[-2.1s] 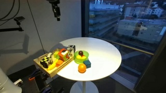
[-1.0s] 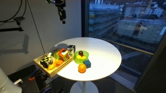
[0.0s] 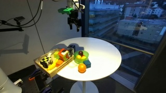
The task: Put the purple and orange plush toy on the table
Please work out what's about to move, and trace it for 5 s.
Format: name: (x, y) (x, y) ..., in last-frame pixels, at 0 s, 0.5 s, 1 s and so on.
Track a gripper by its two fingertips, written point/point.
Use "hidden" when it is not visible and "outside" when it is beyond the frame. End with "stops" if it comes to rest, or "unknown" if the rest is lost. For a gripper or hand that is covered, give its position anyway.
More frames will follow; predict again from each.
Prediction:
gripper: (78, 32)/(71, 30) (80, 32)/(73, 30) (80, 33)/(73, 31) (83, 39)/(76, 37) (86, 45)/(78, 43) (87, 50)/(79, 49) (86, 53)/(78, 52) (85, 53)/(77, 53) (85, 53)/(77, 53) (85, 53)/(77, 53) (84, 54)/(79, 54)

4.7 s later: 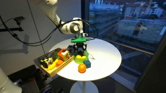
dark purple plum: (81, 53) (82, 53) (83, 51) (85, 51) (87, 53) (87, 55) (87, 58) (87, 60) (86, 60) stops
gripper: (84, 54)/(78, 54) (85, 53)/(80, 53) (86, 51)/(81, 51) (88, 52)/(83, 51) (90, 55)/(85, 54) (90, 57)/(85, 56) (90, 60)/(85, 59) (90, 62)/(84, 60) (90, 62)/(84, 60) (92, 61)/(83, 59) (91, 58)/(82, 56)

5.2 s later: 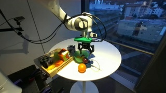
small yellow toy: (81, 57) (81, 57) (81, 57) (81, 57) (81, 57) (81, 57) (81, 57) (81, 58) (78, 59) stops
gripper: (90, 56)/(81, 54) (86, 53)/(79, 51) (86, 53)/(79, 50) (85, 55)/(79, 52) (85, 56)/(79, 53) (85, 56)/(79, 53) (85, 58)/(79, 55) (85, 58)/(79, 55) (83, 59)/(80, 57) (83, 59)/(80, 58) (83, 57)/(80, 56)

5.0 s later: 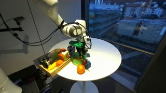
red strawberry: (81, 57) (81, 55) (80, 55) (78, 54) (76, 56) (74, 61) (72, 65) (72, 67) (72, 68) (72, 68) (70, 68)
gripper: (83, 57)/(80, 56) (83, 56)/(80, 55) (82, 54)/(79, 53) (80, 55)/(77, 53) (78, 58)/(74, 56) (76, 63)/(72, 61) (74, 66)/(70, 64) (74, 67)/(70, 65) (74, 69)/(70, 67) (74, 70)/(70, 68) (77, 69)/(69, 65)

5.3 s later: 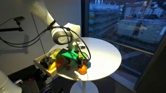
red strawberry: (68, 68) (67, 69) (66, 71) (66, 72) stops
gripper: (78, 68)/(70, 64) (78, 63)/(70, 60) (77, 59)/(69, 55) (75, 57)/(67, 53) (72, 57)/(64, 53) (71, 59)/(63, 54) (70, 60)/(61, 55) (68, 62)/(59, 57) (68, 60)/(60, 57) (69, 60)/(61, 56) (71, 58)/(63, 55)

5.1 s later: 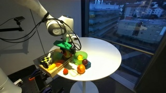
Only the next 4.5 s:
purple and orange plush cube: (67, 53) (69, 52) (70, 49) (77, 50) (82, 50) stops
gripper: (72, 57)/(64, 54) (73, 55)/(65, 52) (74, 53)/(67, 50) (79, 47)/(73, 44) (80, 47)/(73, 44) (78, 48)/(71, 45) (77, 48)/(70, 46) (72, 47)/(65, 45) (68, 44)/(61, 42) (67, 42)/(60, 40)

